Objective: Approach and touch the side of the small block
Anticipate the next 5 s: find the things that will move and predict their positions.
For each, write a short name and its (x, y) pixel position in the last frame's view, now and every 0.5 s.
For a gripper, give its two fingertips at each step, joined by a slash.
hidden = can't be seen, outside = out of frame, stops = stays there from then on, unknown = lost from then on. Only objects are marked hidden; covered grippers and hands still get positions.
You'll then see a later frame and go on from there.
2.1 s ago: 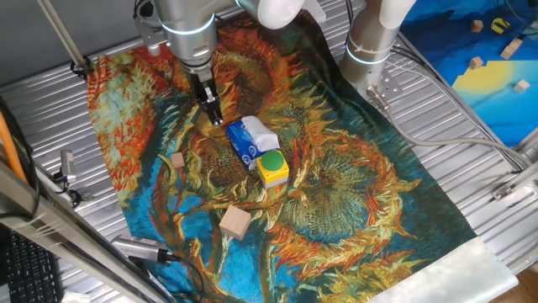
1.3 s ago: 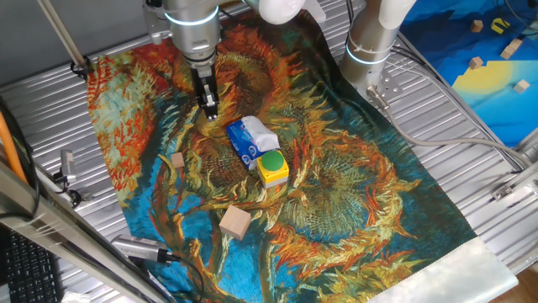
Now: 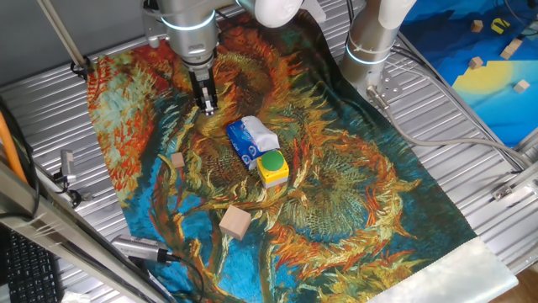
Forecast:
robot gripper: (210, 115)/(209, 112) (211, 115)/(210, 112) (211, 115)/(210, 112) (212, 117)/(211, 113) (212, 117)/(211, 114) (213, 117)/(212, 114) (213, 117)/(212, 114) (213, 117)/(212, 114) (203, 116)/(202, 113) (181, 117)/(180, 113) (183, 123)/(182, 120)

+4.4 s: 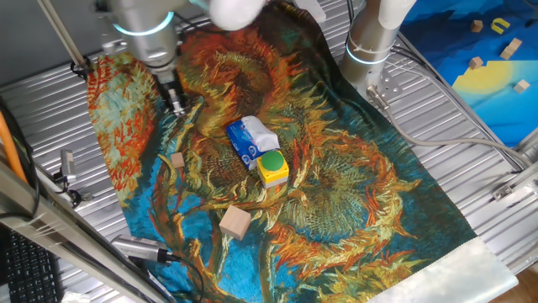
robot gripper: (181, 115)/(180, 112) (183, 122)/(182, 118) (185, 127)/(184, 124) (188, 127)/(187, 124) (189, 126)/(188, 123) (187, 125)/(186, 122) (187, 127)/(186, 123) (182, 129)/(181, 125) (183, 128)/(182, 125) (188, 130)/(187, 127) (183, 134)/(182, 130)

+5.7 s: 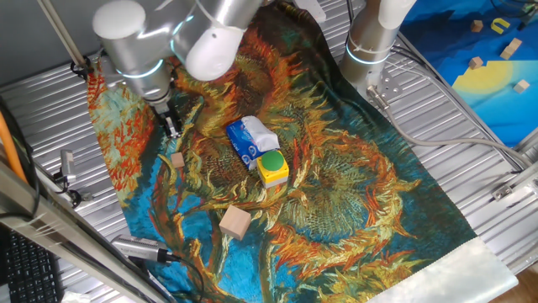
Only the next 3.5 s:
robot gripper: (176, 138)/(175, 135) (175, 144)/(175, 140) (175, 149)/(174, 146) (175, 155)/(174, 151) (173, 161)/(172, 158) (182, 148)/(182, 145) (186, 145)/(185, 141) (190, 141)/(189, 138)

